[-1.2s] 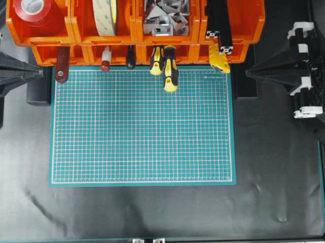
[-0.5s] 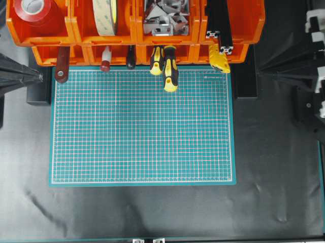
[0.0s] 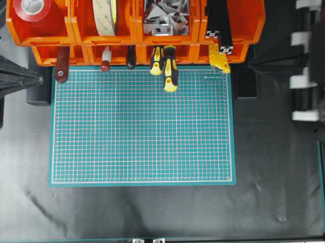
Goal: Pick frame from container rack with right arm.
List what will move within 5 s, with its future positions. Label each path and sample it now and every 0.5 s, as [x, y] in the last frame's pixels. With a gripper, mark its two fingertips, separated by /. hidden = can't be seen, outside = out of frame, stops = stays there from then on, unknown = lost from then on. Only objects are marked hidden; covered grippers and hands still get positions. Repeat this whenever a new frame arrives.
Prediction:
black aluminium extrusion frame: [224, 23] [224, 23] [224, 23] [224, 23] [224, 23] [225, 25] [213, 70] [198, 127] [166, 157] [146, 135] [146, 131]
robot's left gripper: [34, 70]/[33, 74] [36, 72]/[35, 76] [36, 72]/[35, 76] [36, 72]/[35, 76] [36, 72]/[35, 77] [33, 71]/[33, 76] [33, 71]/[32, 76] [24, 69]/[23, 74] [23, 69]/[22, 74] [17, 67]/[16, 72] [17, 67]/[16, 72]
robot's right gripper: [251, 71]/[251, 64] [244, 59]/[245, 52] [232, 82]/[238, 46] [223, 72]/[231, 35] [215, 66]/[223, 31] [218, 58]/[221, 44] [235, 66]/[242, 53] [203, 167]/[204, 160] [178, 187]/[173, 182] [156, 154]/[149, 146] [155, 149]/[148, 141]

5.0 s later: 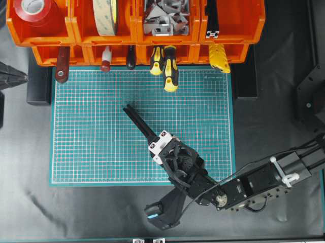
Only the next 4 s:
robot's right gripper: [155, 149]/[148, 141] [157, 156]/[149, 148] [164, 162]/[147, 143] [172, 170]/[159, 145] [175, 172]/[174, 138] [206, 152]/[208, 114] [252, 131]/[250, 90] [257, 121]/[255, 78] [258, 117]/[256, 75]

